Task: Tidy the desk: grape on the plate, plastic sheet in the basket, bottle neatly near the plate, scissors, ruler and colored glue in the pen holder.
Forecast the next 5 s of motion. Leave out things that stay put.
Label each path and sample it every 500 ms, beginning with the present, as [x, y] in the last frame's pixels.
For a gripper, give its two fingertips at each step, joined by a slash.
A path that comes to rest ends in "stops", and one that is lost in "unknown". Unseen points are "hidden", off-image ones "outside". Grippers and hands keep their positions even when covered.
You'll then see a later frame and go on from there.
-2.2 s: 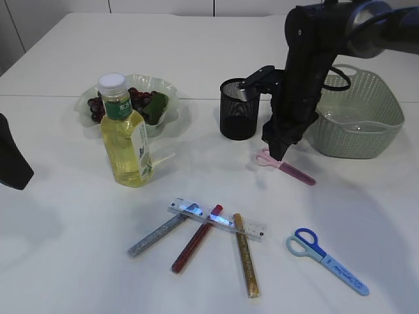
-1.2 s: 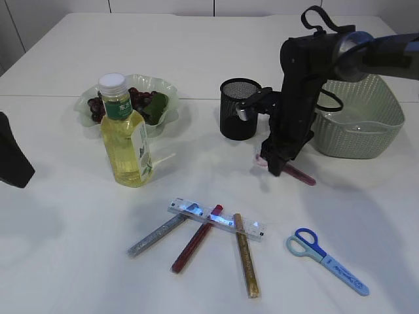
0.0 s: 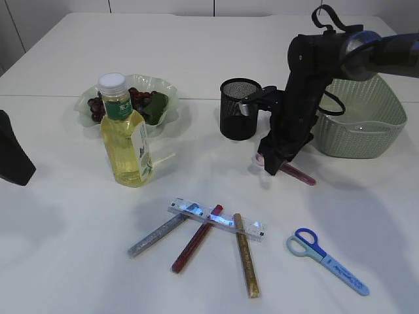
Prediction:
pink scissors: [283, 166] [282, 167] [281, 168] [280, 169] [279, 172] [276, 164] [264, 126] [252, 88] [243, 50] [237, 49] [229, 80]
robot's right gripper: [269, 171]/[284, 159] [265, 173]/[279, 161] [266, 171]/[280, 158] [266, 173]/[280, 161] [271, 172]/[278, 166] [269, 177]/[275, 172] [263, 164]/[270, 159] [249, 111]/[256, 111] [237, 45]/[243, 44] [231, 47]/[237, 44] [230, 58]/[237, 55]

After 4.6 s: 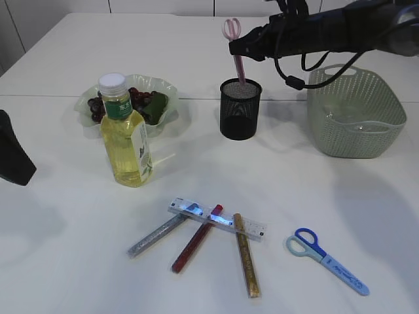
pink scissors: [236, 52] [228, 84] [244, 103] stops
robot's right gripper: [231, 48]/[237, 46] [229, 58]/[237, 55] [235, 58]/[245, 56] [288, 46]/[305, 42] [295, 118]/[312, 110] [335, 235]/[351, 223] [320, 252]/[334, 236] [318, 261]/[332, 244] [312, 262]/[326, 245] [313, 270]/[327, 253] [316, 266]/[323, 257]

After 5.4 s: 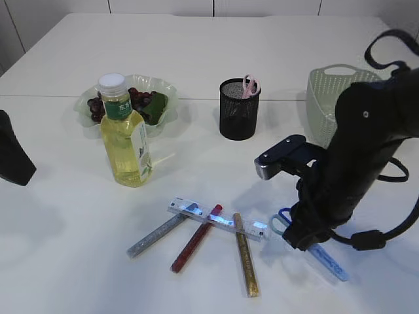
blue scissors: [307, 242] [267, 139] [244, 68] [233, 40] [231, 57] [239, 100] [240, 106] hidden hidden hidden hidden
robot's left gripper: outside/[27, 177] outside/[26, 179] outside/[25, 181] outside/[24, 183] outside/[23, 184] outside/[23, 185] outside/[23, 185] outside/[23, 184] outside/[25, 180] outside/[30, 172] outside/[31, 170]
robot's right gripper: [300, 252]/[308, 243] [258, 163]/[267, 159] [238, 38]/[246, 38] [226, 39]/[234, 37] [224, 52]/[232, 49] [221, 59]/[234, 54] [230, 34]/[245, 32] [242, 120]/[259, 110] [233, 189]/[247, 168] [219, 217]/[230, 193] [216, 228]/[225, 204]

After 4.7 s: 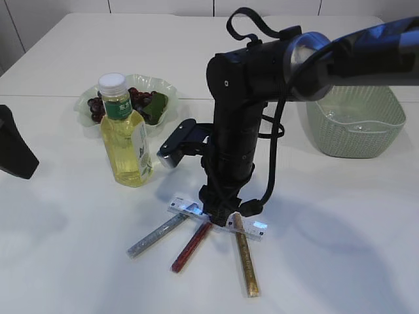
clear plastic ruler: [217, 219] [217, 219] [217, 218] [217, 214] [216, 210] [216, 204] [217, 147] [236, 51] [237, 24] [239, 60] [242, 92]
robot's right gripper: [216, 222]/[226, 198] [216, 225]/[225, 201] [217, 228]/[226, 204] [220, 227]/[228, 203] [221, 225]/[227, 208] [218, 215]/[223, 201] [217, 167]/[226, 156] [229, 65]/[239, 63] [228, 30]/[239, 26] [224, 59]/[234, 53] [221, 66]/[236, 57]

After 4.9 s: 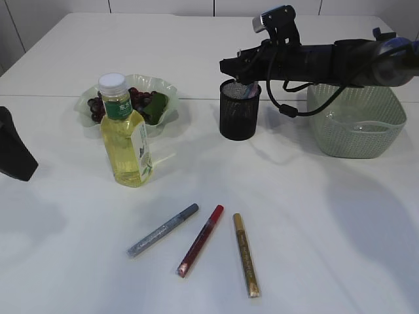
clear plastic ruler: [241, 91] [245, 99] [245, 99] [245, 99] [245, 99] [245, 99] [245, 99] [245, 99] hidden hidden hidden
gold glitter glue pen: [246, 255] [246, 255] [246, 255] [246, 255] [246, 255] [246, 255] [246, 255] [248, 255] [245, 226] [240, 181] [240, 139]
robot's right gripper: [221, 66]/[236, 57] [229, 22]/[248, 18] [286, 25]/[309, 28] [257, 109]/[285, 105] [237, 211]/[266, 206] [233, 241]/[261, 237] [229, 251]/[257, 247] [235, 254]/[252, 251] [239, 253]/[246, 251] [233, 192]/[239, 191] [233, 66]/[238, 67]

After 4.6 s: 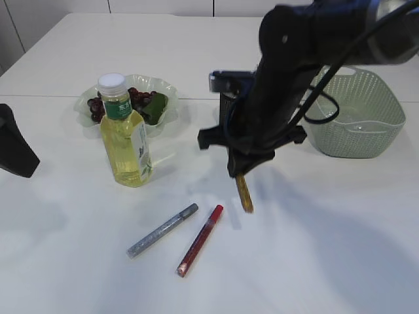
gold glitter glue pen: [239, 175] [240, 134] [240, 92] [241, 50] [237, 91] [241, 100] hidden hidden hidden hidden hidden
robot's left gripper: outside/[32, 168] outside/[30, 171] outside/[28, 176] outside/[27, 177] outside/[27, 177] outside/[27, 177] outside/[27, 178] outside/[30, 172] outside/[33, 168] stops
robot's right gripper: [231, 177]/[237, 176] [235, 55]/[240, 56] [236, 36]/[240, 36] [236, 48]/[240, 47] [225, 57]/[239, 53] outside [246, 32]/[271, 36] [209, 136]/[243, 136] [198, 198]/[230, 209] [188, 217]/[217, 228] [186, 229]/[213, 239]

